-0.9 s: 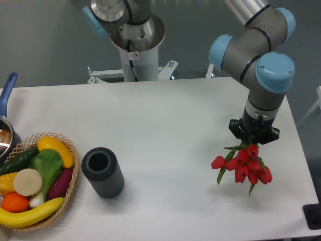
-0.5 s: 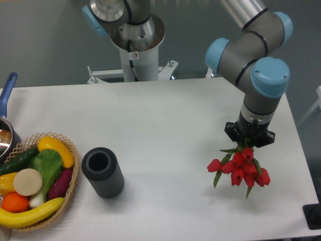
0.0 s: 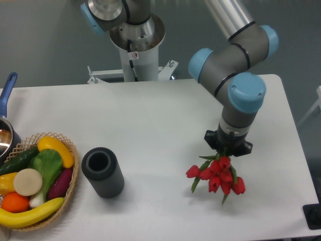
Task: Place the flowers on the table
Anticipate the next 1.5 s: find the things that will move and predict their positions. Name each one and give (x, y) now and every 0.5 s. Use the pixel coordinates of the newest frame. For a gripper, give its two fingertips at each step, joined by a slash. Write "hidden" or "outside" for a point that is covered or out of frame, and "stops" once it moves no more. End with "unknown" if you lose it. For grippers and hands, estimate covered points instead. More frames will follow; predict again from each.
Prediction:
bouquet of red tulips: (222, 163) (203, 175) (201, 178) (201, 178)
black robot gripper: (222, 156)/(229, 158) (202, 164)/(215, 168) (201, 159)/(226, 169) (226, 147)/(258, 154)

